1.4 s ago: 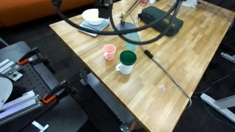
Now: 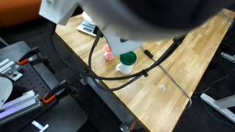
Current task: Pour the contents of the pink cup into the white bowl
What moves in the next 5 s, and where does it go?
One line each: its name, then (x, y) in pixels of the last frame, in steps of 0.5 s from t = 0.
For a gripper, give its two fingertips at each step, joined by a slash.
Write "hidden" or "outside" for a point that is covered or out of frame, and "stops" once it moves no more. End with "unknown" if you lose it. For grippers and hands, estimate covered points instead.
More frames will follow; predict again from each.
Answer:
robot gripper: (99, 7)/(120, 9) (101, 22)/(124, 24) (103, 27)/(125, 29) (103, 35)/(124, 37) (103, 38)/(124, 41) (103, 42)/(123, 44) (101, 46)/(121, 48) (97, 52)/(117, 53) (101, 55)/(119, 56) (103, 55)/(120, 58) (102, 56)/(119, 59)

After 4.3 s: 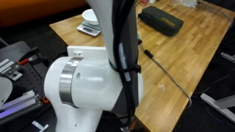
robot gripper: (103, 55)/(120, 58) (102, 56)/(119, 59) (100, 55)/(117, 59) (95, 52)/(113, 55) (91, 51)/(109, 54) (95, 52)/(113, 55) (100, 53)/(116, 56) (102, 52)/(118, 56) (102, 51)/(118, 55) (100, 50)/(116, 53) (99, 48)/(115, 53)

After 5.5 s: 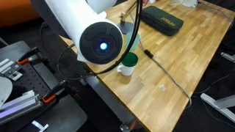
pink cup: hidden hidden hidden hidden hidden hidden (95, 20) (98, 21) stops
robot gripper: (101, 48)/(114, 52) (106, 49)/(109, 50) (106, 46)/(108, 47) (103, 35)/(106, 36) (101, 28)/(103, 29) (98, 22)/(100, 23) (95, 17)/(97, 17) (97, 17)/(100, 17) stops

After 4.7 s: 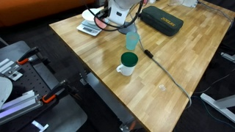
pink cup: (100, 22) (97, 22) (99, 18) (100, 19) (98, 17) (97, 14) (95, 10) (94, 6) (96, 9) (97, 10) (98, 11)
robot gripper: (99, 17)/(102, 17) (98, 17)/(100, 17) (99, 14)/(102, 13) (100, 13)/(103, 13) (99, 11)/(101, 11) (98, 8)/(100, 8) (97, 4)/(99, 5) (96, 1)/(98, 1) (97, 3)/(100, 3) (98, 4)/(101, 5) (99, 5)/(102, 5)

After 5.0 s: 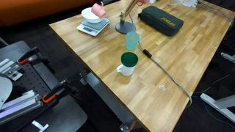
pink cup: (98, 11) (99, 11) (99, 12) (97, 7) (95, 2) (97, 1) (97, 0) (99, 9) hidden (101, 28) (99, 32)
robot gripper: (99, 5)/(102, 5) (100, 6)/(102, 6) (100, 6)/(102, 6) outside outside outside outside (100, 7)/(102, 7) (101, 20)/(103, 20) (100, 25)/(102, 26) (97, 30)/(100, 31)

